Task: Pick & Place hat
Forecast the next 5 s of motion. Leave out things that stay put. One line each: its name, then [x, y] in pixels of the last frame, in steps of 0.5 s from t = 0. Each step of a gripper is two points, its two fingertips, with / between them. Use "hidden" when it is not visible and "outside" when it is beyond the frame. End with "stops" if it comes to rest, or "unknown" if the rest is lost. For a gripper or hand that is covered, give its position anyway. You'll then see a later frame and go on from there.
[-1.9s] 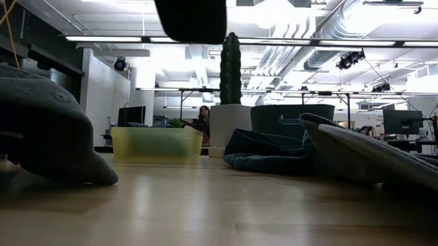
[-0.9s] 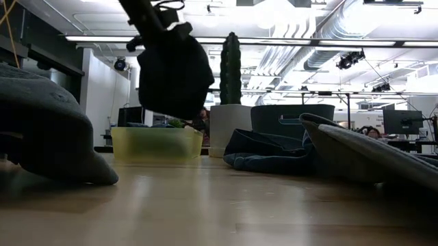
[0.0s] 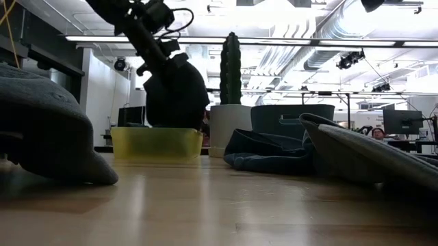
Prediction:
black baseball cap: [176, 98] [174, 105] [175, 108] [173, 113] [171, 115] [172, 114] stops
robot's left gripper: [177, 90]/[177, 90] [176, 102]/[176, 102] [173, 104]/[173, 104] [164, 117]/[164, 117] [161, 111]/[161, 111] [163, 112]/[163, 112] [165, 115]/[166, 115] [161, 101]/[168, 101] [168, 90]/[175, 88] [179, 86]/[186, 82] [180, 95]/[187, 92]
robot's right gripper: outside outside outside outside outside outside outside outside outside/[329, 5] stops

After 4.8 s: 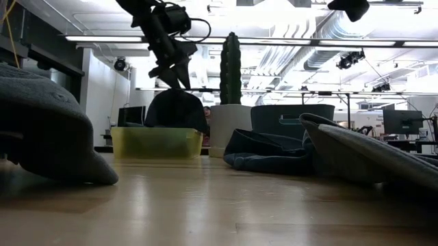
robot's left gripper: [181, 93]/[188, 90] [177, 96]/[183, 95] [181, 88]/[184, 91] [180, 86]/[183, 90] [185, 89]/[188, 93] [182, 98]/[185, 105] [176, 103]/[177, 104] [172, 103]/[172, 103] [172, 92]/[172, 93] [171, 89]/[171, 89] [172, 89]/[172, 89]

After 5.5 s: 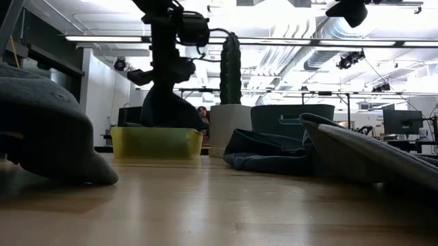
robot's left gripper: [164, 99]/[164, 99] [164, 104]/[162, 104] [159, 105]/[152, 107] [163, 95]/[152, 100] [163, 87]/[156, 92] [176, 78]/[176, 81] [188, 92]/[189, 92] [186, 94]/[186, 94] [171, 94]/[171, 94] [168, 111]/[168, 111] [161, 121]/[161, 121]
robot's right gripper: outside/[327, 13] [334, 1]/[326, 14] [334, 1]/[326, 14] outside/[326, 14] [334, 0]/[326, 14] [332, 5]/[324, 18] [336, 12]/[328, 24] [339, 17]/[330, 28] stops

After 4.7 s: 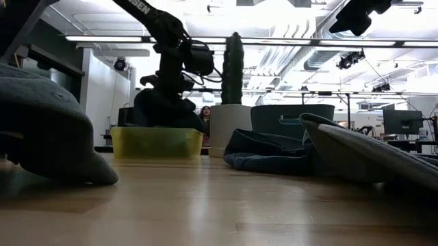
robot's left gripper: [161, 117]/[161, 117] [162, 118]/[162, 118] [161, 103]/[161, 103] [177, 69]/[177, 69] [190, 37]/[190, 37] [202, 49]/[202, 49] [218, 70]/[218, 70] [220, 77]/[220, 77] [228, 79]/[228, 79] [244, 91]/[244, 91] [244, 91]/[244, 91]
robot's right gripper: [337, 18]/[330, 30] [337, 18]/[330, 30] [337, 18]/[330, 30] [334, 14]/[327, 26] [336, 13]/[330, 27] [356, 25]/[355, 43] [373, 27]/[367, 52] [436, 19]/[404, 52] [414, 106]/[381, 105] [381, 142]/[358, 129] [362, 164]/[342, 150]

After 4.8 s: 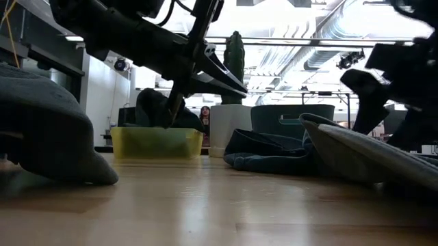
navy blue baseball cap: [291, 150] [296, 143] [300, 137] [307, 125] [298, 95] [274, 55] [262, 42] [249, 35] [230, 25] [213, 16] [203, 8]
robot's left gripper: [244, 91]/[244, 91] [245, 90]/[245, 90] [243, 92]/[243, 92] [217, 78]/[217, 78] [180, 44]/[180, 44] [169, 33]/[169, 33] [165, 19]/[165, 19] [171, 17]/[169, 5] [179, 19]/outside [185, 7]/outside outside
robot's right gripper: [373, 159]/[350, 144] [353, 163]/[337, 150] [347, 156]/[345, 155] [347, 124]/[347, 124] [330, 74]/[329, 74] [309, 18]/[309, 18] [301, 9]/[301, 10] [289, 5]/[288, 6] outside outside outside

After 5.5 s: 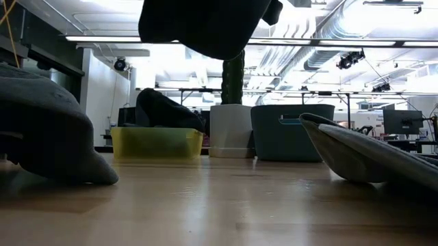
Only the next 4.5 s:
navy blue baseball cap: [205, 8] [205, 8] [205, 8] [200, 17] [187, 28] [166, 32] [155, 33] [155, 59] [159, 80] [160, 95]
robot's left gripper: [201, 1]/outside outside outside outside outside [172, 8]/[172, 8] [164, 15]/[164, 15] [163, 45]/[163, 45] [161, 61]/[161, 61] [164, 76]/[164, 76]
robot's right gripper: outside outside outside outside outside [313, 3]/[312, 15] [312, 7]/[310, 16] [319, 16]/[317, 23] [324, 20]/[321, 26] [325, 20]/[321, 26]

